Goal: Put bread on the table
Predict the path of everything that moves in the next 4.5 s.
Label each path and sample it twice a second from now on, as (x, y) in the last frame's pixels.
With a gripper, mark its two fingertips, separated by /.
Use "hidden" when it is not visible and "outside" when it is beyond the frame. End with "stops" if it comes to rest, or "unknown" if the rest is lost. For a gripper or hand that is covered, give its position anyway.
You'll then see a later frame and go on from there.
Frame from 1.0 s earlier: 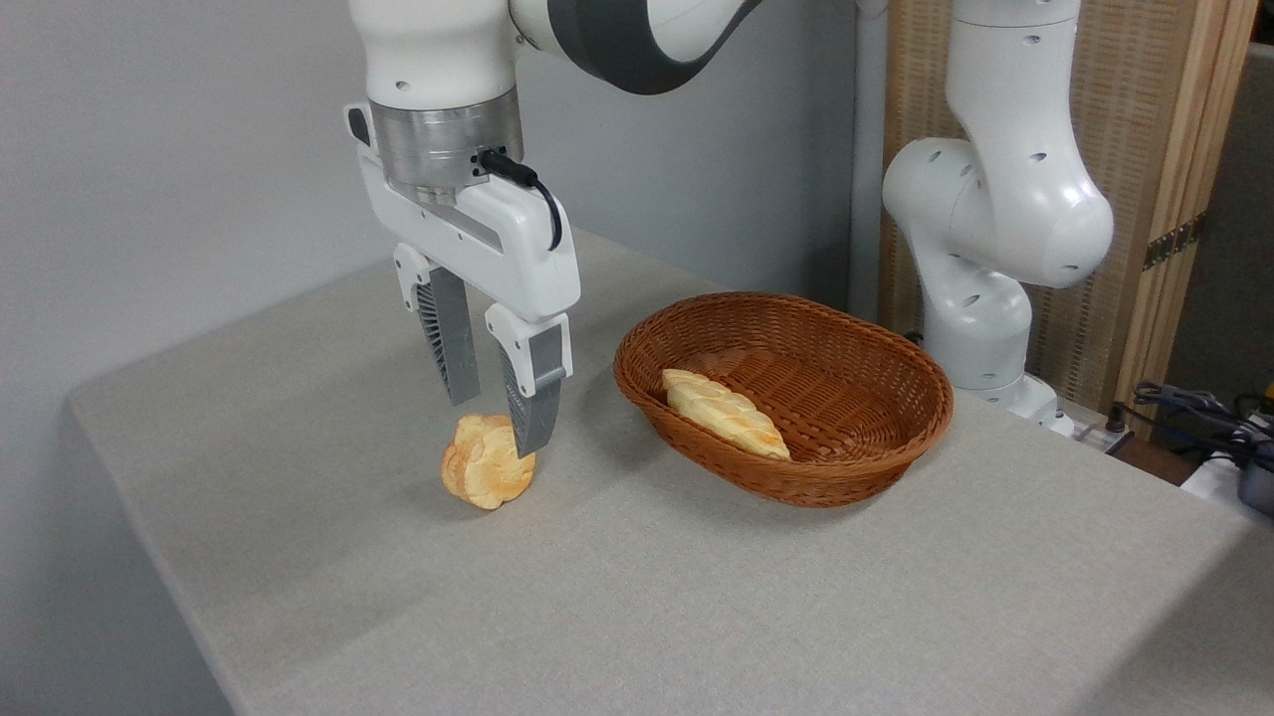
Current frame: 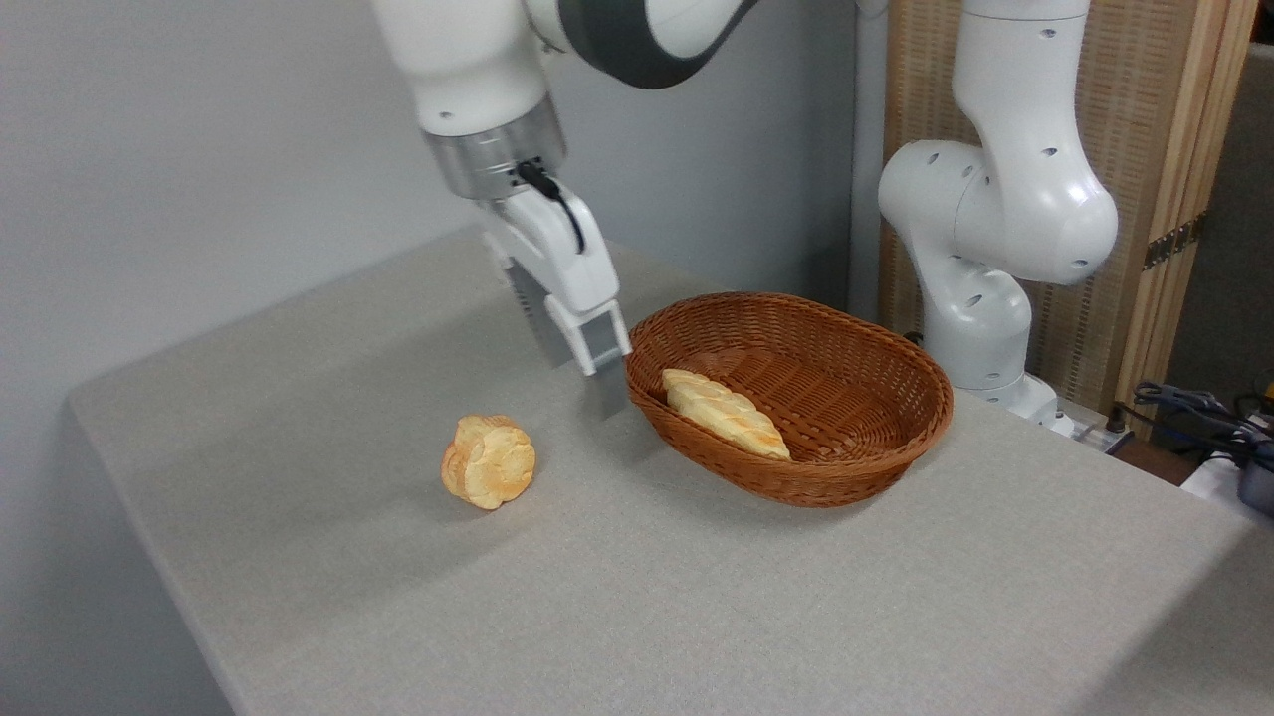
long twisted golden bread: (725, 416) (722, 416) (719, 416) (712, 417) (709, 416) (710, 415) (710, 402) (687, 374) (627, 394) (558, 504)
robot gripper: (559, 366)/(613, 412) (630, 379)/(667, 420) (700, 391)/(722, 428) (708, 398)/(723, 433) (703, 398)/(719, 431) (705, 399)/(719, 427) (711, 396)/(718, 407) (691, 366)/(697, 377) (634, 379)/(640, 391) (583, 417)/(599, 454)

